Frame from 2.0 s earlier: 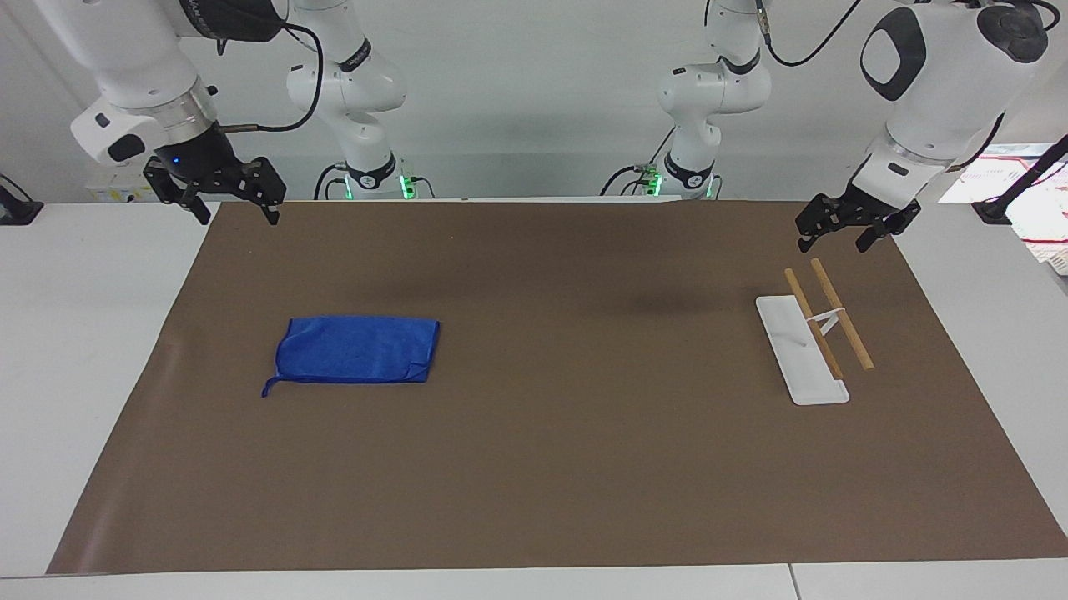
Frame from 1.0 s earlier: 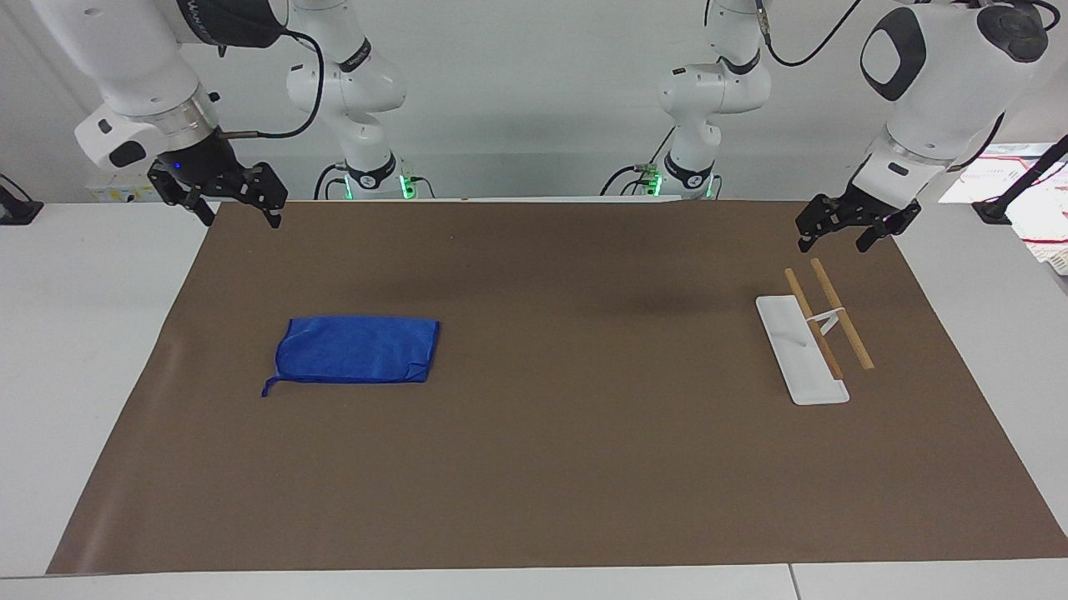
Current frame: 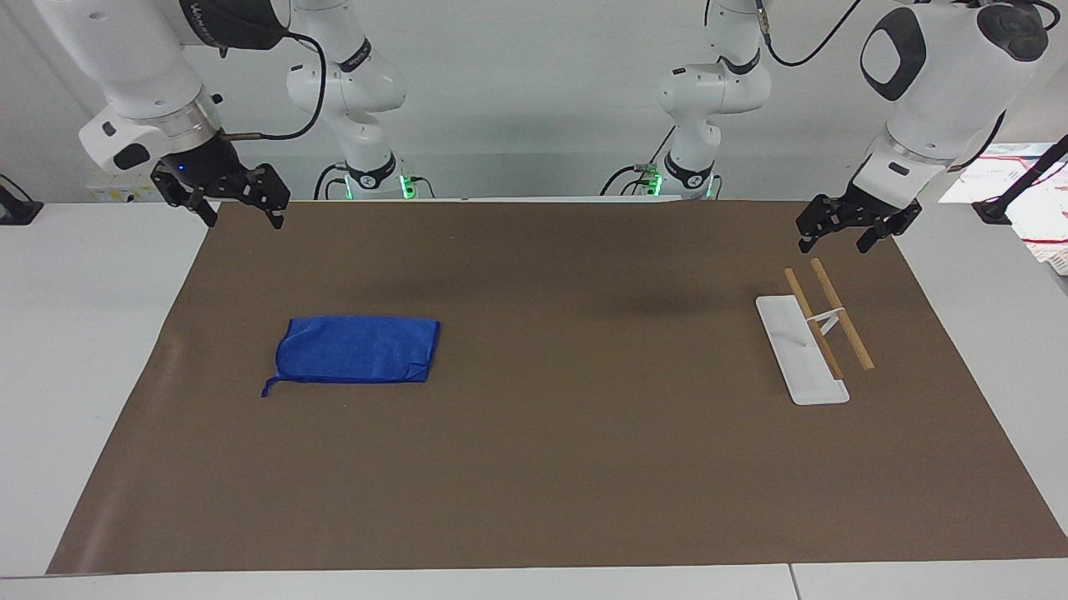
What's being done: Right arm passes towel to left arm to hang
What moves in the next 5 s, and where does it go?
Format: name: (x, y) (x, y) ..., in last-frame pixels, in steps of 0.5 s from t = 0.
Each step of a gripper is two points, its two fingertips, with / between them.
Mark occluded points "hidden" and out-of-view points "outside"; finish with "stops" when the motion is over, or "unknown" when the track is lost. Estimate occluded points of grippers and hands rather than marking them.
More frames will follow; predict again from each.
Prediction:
blue towel: (355, 350) (355, 350) (355, 350) (355, 350) (355, 350) (356, 350) (357, 348) (376, 345) (422, 317) (518, 294) (592, 274)
robot's left gripper: (807, 248)/(860, 247) (806, 248)/(860, 247) (806, 248)/(860, 247) (806, 248)/(860, 247) (806, 248)/(860, 248) (806, 248)/(860, 248) (806, 248)/(859, 248) (805, 248)/(859, 248) (805, 248)/(859, 248) (778, 251)/(833, 253) (721, 263)/(764, 260)
robot's right gripper: (215, 222)/(277, 224) (219, 234)/(280, 237) (249, 280)/(305, 282) (305, 340)/(354, 339) (305, 343)/(352, 343) (314, 349)/(359, 351) (330, 352)/(349, 351) (350, 336)/(356, 336) (414, 297)/(420, 297) (526, 284)/(531, 285) (594, 265)/(597, 266)

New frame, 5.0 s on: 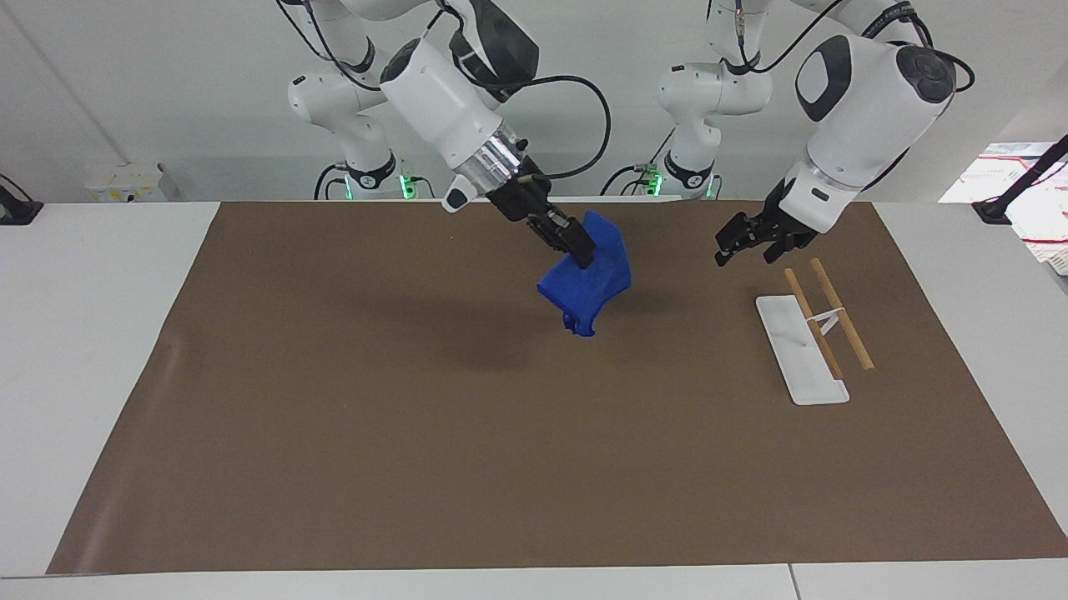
blue towel: (587, 275) (635, 266) (636, 259) (633, 258) (659, 266) (745, 300) (763, 326) (805, 330) (834, 330) stops
robot's left gripper: (723, 261)/(768, 259) (685, 291)/(699, 265) (669, 309)/(668, 277) (649, 292)/(650, 280) (672, 282)/(672, 281) (746, 289)/(746, 288) (823, 301)/(823, 301) (865, 301)/(865, 300) (912, 300)/(913, 299) (915, 307)/(915, 307) (919, 313)/(920, 312)
robot's right gripper: (589, 266)/(593, 268) (635, 257)/(637, 258) (643, 250)/(646, 251) (644, 249)/(647, 250) (644, 249)/(647, 250) (601, 277)/(617, 279) (443, 334)/(485, 334) (316, 325)/(369, 325) (236, 263)/(293, 269) (221, 227)/(279, 234) (226, 242)/(284, 248)

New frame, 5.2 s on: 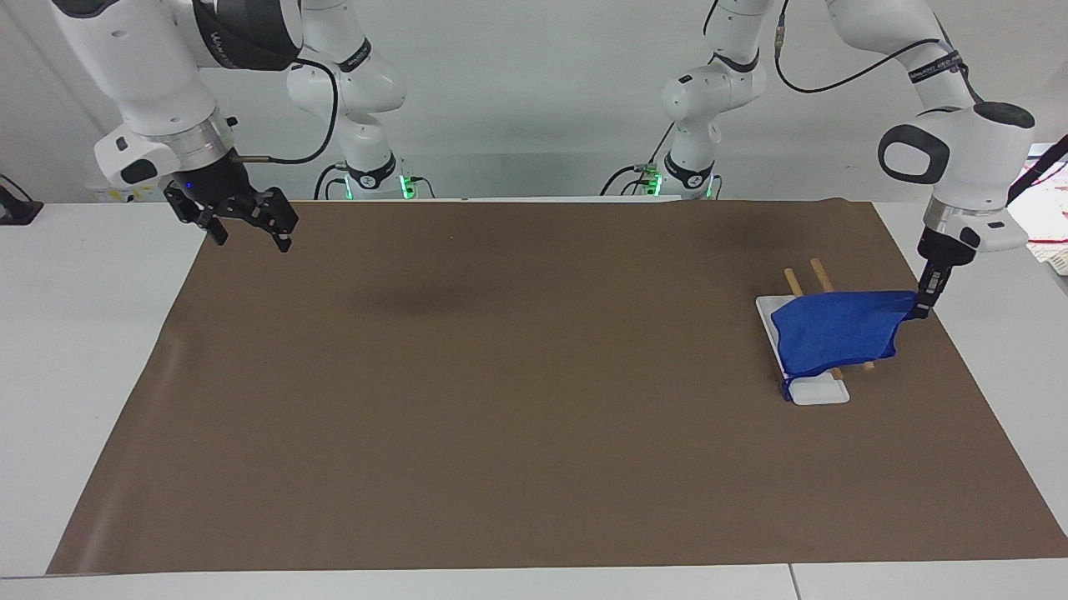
robot's left gripper: (921, 315)/(922, 314) (933, 318)/(943, 298) (891, 326)/(919, 304) (790, 307)/(833, 293) (771, 278)/(819, 270) (772, 258)/(824, 254) (759, 254)/(812, 254) (769, 254)/(823, 254) (776, 254)/(831, 253) stops

